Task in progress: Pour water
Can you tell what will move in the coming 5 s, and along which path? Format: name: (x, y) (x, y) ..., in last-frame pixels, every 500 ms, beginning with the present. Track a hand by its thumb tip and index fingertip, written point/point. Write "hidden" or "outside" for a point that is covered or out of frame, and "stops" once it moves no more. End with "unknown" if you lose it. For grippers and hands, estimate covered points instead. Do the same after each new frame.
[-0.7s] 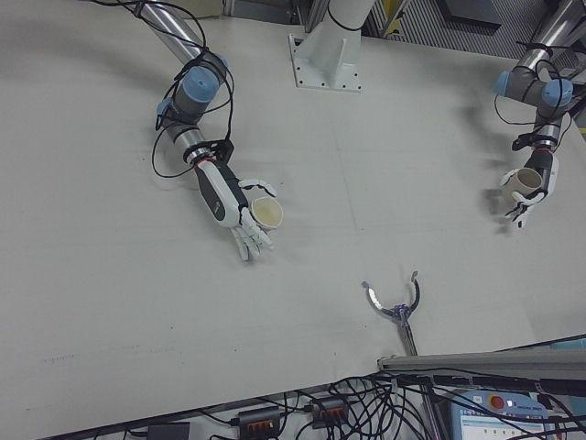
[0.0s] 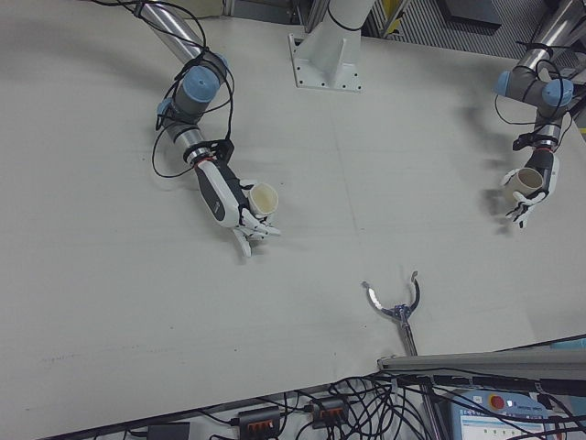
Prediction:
white paper cup: (263, 202) (264, 191) (282, 175) (306, 159) (329, 142) hidden hidden hidden hidden (273, 147) (218, 176)
brown paper cup: (522, 185) (518, 182) (475, 171) (422, 157) (370, 143) hidden hidden hidden hidden (419, 180) (481, 198)
left robot hand: (270, 192)/(280, 233) (273, 184)/(286, 231) (291, 171)/(309, 216) (314, 156)/(337, 196) (336, 141)/(365, 177) (346, 119)/(376, 148) (355, 96)/(385, 117) (331, 112)/(355, 144) (306, 129)/(325, 172) (279, 145)/(290, 200) (227, 162)/(225, 234)
right robot hand: (502, 185)/(514, 193) (498, 181)/(509, 190) (456, 170)/(464, 181) (403, 157)/(408, 170) (351, 143)/(351, 160) (341, 136)/(335, 151) (334, 129)/(324, 143) (355, 144)/(349, 157) (375, 160)/(375, 171) (400, 176)/(404, 185) (462, 194)/(468, 205)

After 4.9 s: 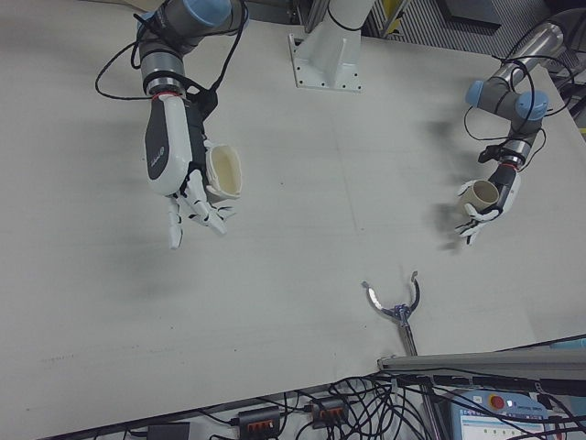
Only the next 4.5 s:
white paper cup: (218, 173) (218, 193) (218, 211) (215, 210) (217, 216) (222, 226) (227, 237) (225, 242) (220, 246) (215, 249)
brown paper cup: (478, 198) (503, 198) (526, 197) (528, 196) (531, 196) (534, 196) (537, 197) (535, 200) (529, 204) (525, 207)
left robot hand: (226, 159)/(224, 233) (230, 179)/(231, 242) (234, 197)/(238, 251) (230, 196)/(236, 244) (239, 190)/(242, 238) (257, 179)/(253, 234) (275, 169)/(264, 229) (283, 161)/(270, 222) (286, 154)/(275, 213) (289, 148)/(279, 204)
right robot hand: (459, 193)/(465, 205) (482, 194)/(492, 206) (505, 195)/(517, 207) (507, 195)/(518, 206) (509, 195)/(522, 206) (512, 195)/(526, 206) (516, 196)/(530, 207) (519, 190)/(532, 217) (524, 181)/(533, 229) (527, 173)/(534, 241)

